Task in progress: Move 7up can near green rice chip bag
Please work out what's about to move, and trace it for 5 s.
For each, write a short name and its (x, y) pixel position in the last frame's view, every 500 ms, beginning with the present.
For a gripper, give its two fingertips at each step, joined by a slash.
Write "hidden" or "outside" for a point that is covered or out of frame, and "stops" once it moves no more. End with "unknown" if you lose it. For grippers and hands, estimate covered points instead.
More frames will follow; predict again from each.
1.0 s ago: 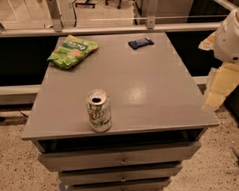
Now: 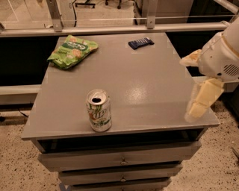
7up can: (99, 110) (99, 110) (99, 110) (99, 110) (99, 110) (100, 103) (111, 85) (112, 82) (108, 78) (98, 64) (89, 50)
robot gripper: (180, 62)/(190, 120) (151, 73)/(161, 130) (123, 79)/(133, 138) (108, 85)/(111, 140) (99, 95)/(91, 131) (99, 89)/(93, 116) (111, 71)/(105, 98) (112, 68)/(105, 95) (108, 65)/(101, 90) (99, 53)/(90, 73) (90, 41)/(79, 56)

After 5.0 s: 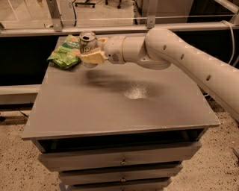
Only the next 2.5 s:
robot gripper: (90, 41)/(79, 56) (87, 42)/(77, 56) (86, 42)/(75, 56) (89, 41)/(77, 57) (104, 37)/(88, 59) (119, 32)/(98, 62)

